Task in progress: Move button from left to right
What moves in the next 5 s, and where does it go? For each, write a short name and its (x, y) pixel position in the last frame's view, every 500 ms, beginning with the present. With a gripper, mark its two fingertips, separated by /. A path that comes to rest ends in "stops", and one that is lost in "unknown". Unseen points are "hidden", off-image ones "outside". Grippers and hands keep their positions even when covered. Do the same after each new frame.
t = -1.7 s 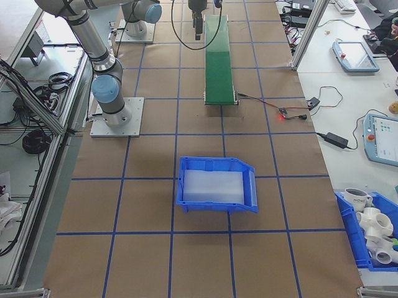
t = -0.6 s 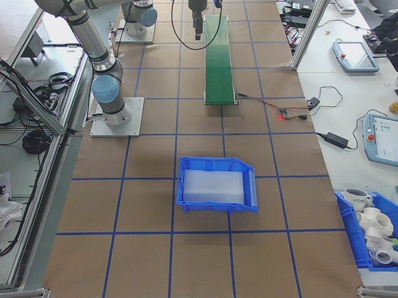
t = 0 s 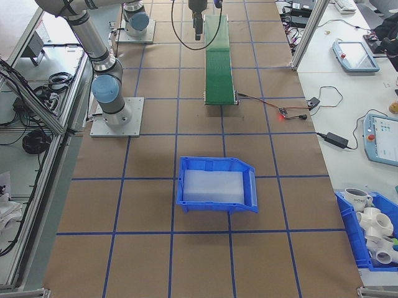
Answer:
small orange-capped button: hidden hidden hidden hidden hidden (219, 19) (219, 25) (218, 30) (218, 33) hidden hidden
robot's left gripper: outside (215, 3)/(215, 3) (219, 7)/(219, 7) (223, 13)/(223, 13) (224, 15)/(224, 15) (221, 17)/(223, 16) (215, 17)/(226, 16) (215, 15)/(225, 15) (216, 3)/(227, 6) outside outside
robot's right gripper: (197, 29)/(199, 41) (197, 29)/(199, 41) (197, 29)/(199, 41) (196, 29)/(198, 41) (196, 29)/(198, 41) (196, 29)/(198, 41) (196, 29)/(198, 41) (196, 29)/(198, 41) (205, 35)/(208, 46) (220, 59)/(224, 70) (225, 70)/(228, 81)

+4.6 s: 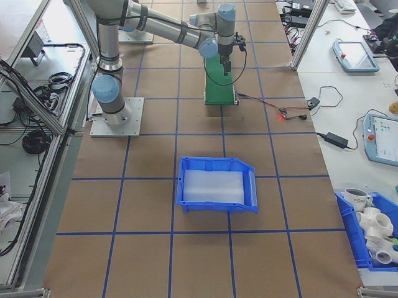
small orange-capped button: hidden hidden hidden hidden (221, 67) (222, 76) (224, 85) (225, 107) (224, 138) (223, 161) hidden
robot's right gripper: (223, 64)/(226, 75) (225, 69)/(227, 80) (223, 62)/(223, 77) (223, 60)/(222, 75) (226, 59)/(224, 72) (225, 77)/(225, 77) (220, 84)/(220, 84) (229, 100)/(229, 100) (230, 131)/(230, 131) (221, 168)/(222, 168) (210, 182)/(228, 187)

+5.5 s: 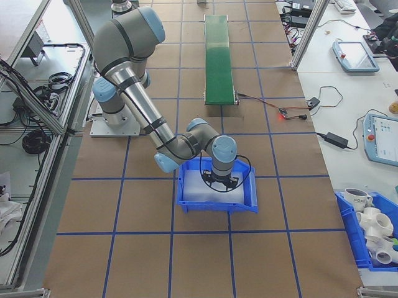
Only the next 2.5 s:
robot's right gripper: (209, 182)/(229, 188) (203, 161)/(223, 169) (198, 112)/(213, 125) (209, 67)/(220, 80) (206, 36)/(213, 47) (205, 31)/(210, 42)

